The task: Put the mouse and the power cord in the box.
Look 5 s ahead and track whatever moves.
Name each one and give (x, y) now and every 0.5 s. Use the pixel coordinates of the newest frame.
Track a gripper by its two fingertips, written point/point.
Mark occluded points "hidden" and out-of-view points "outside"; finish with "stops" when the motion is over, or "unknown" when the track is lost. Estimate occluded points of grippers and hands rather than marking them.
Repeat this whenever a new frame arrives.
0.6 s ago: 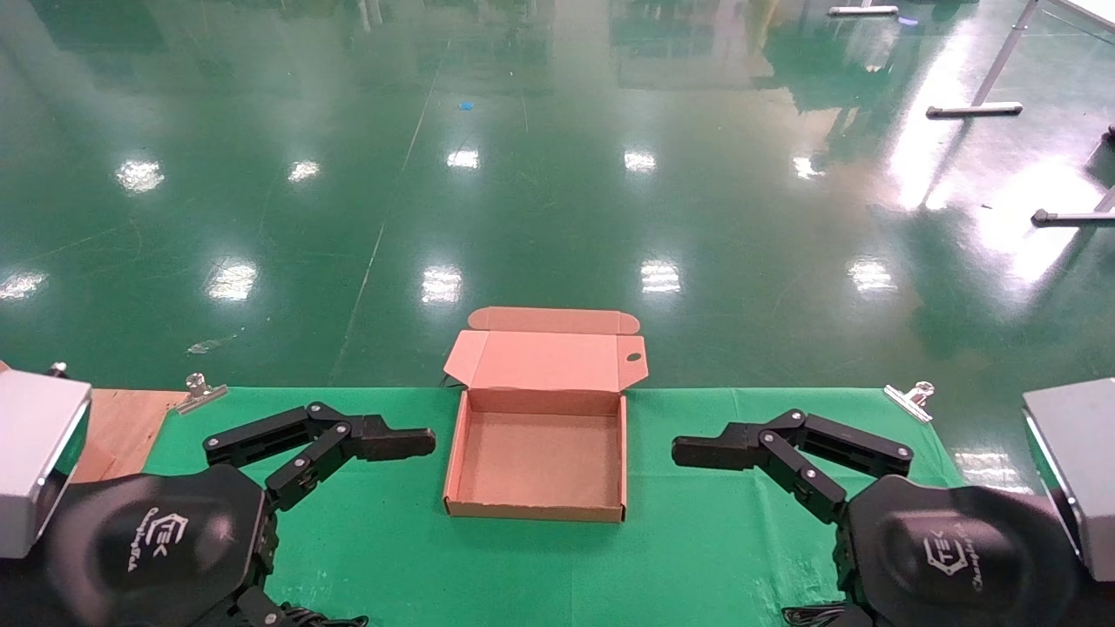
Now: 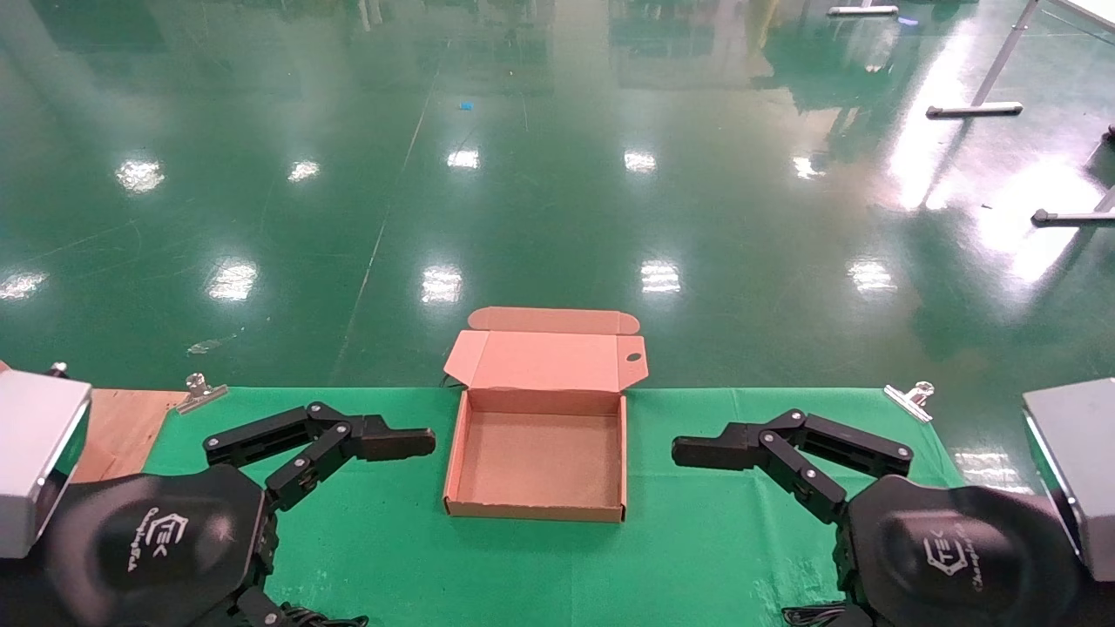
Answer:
black power cord: (293, 623) (293, 623) (293, 623) (293, 623) (293, 623) (293, 623) (293, 623) (293, 623) (293, 623) (289, 623) (319, 556)
black wired mouse: (864, 622) (864, 622) (864, 622) (864, 622) (864, 622) (864, 622) (864, 622) (864, 622) (864, 622) (864, 622) (818, 565)
robot's left gripper: (413, 619)/(416, 462) (413, 619)/(416, 462) outside/(437, 491) outside/(444, 571) outside/(375, 597) outside/(319, 600) outside/(313, 605) outside/(302, 604) outside/(297, 617) outside (313, 581)/(317, 565)
robot's right gripper: outside/(685, 498) outside/(685, 498) outside/(683, 520) outside/(726, 602) outside/(800, 583) outside/(819, 573) outside/(815, 571) outside/(817, 583) outside/(824, 597) outside/(832, 611) (793, 549)/(791, 543)

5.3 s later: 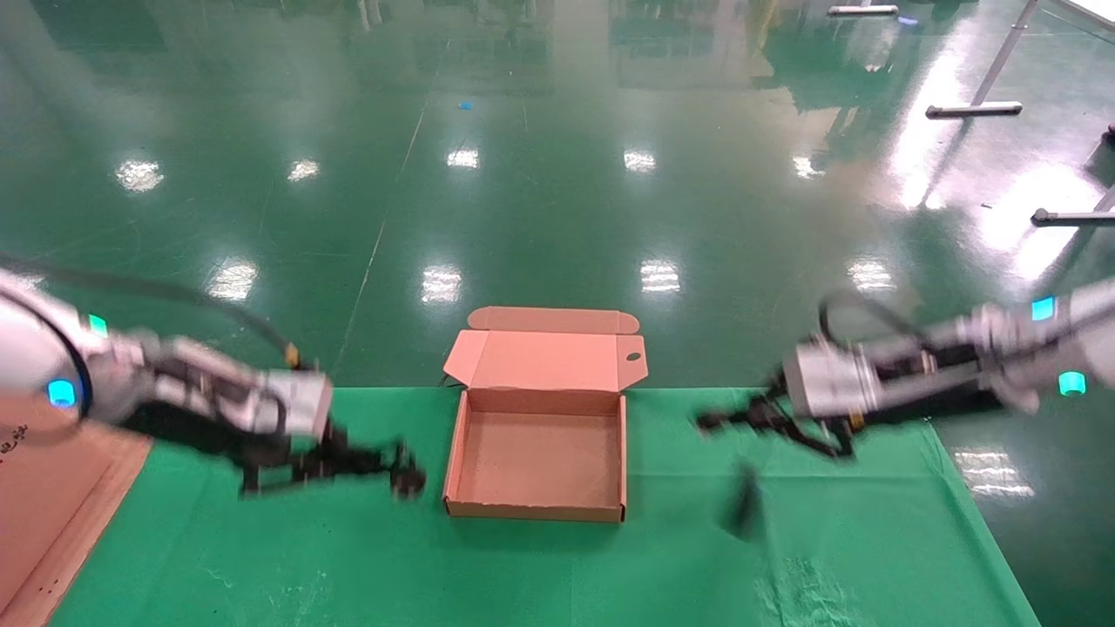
black power cord: (340, 463) (399, 265) (470, 308) (526, 415) (531, 425) (530, 446) stops
black wired mouse: (744, 489) (613, 338) (598, 352) (634, 409) (669, 395) (615, 411) (551, 435) (520, 456) (534, 470) stops
robot's left gripper: (342, 470)/(346, 456) (396, 296)/(398, 282) (453, 300)/(453, 287) (507, 395)/(506, 383) (522, 423)/(522, 408) (512, 406)/(508, 377) (391, 411)/(378, 359) (297, 442)/(276, 383) (294, 452)/(273, 392) (304, 448)/(282, 389) (359, 430)/(332, 369)
robot's right gripper: (730, 437)/(729, 431) (605, 307)/(604, 301) (604, 310)/(603, 304) (634, 346)/(633, 340) (644, 358)/(644, 352) (606, 360)/(605, 354) (541, 374)/(540, 369) (510, 397)/(509, 392) (542, 422)/(542, 416) (541, 432)/(541, 417) (530, 491)/(537, 447)

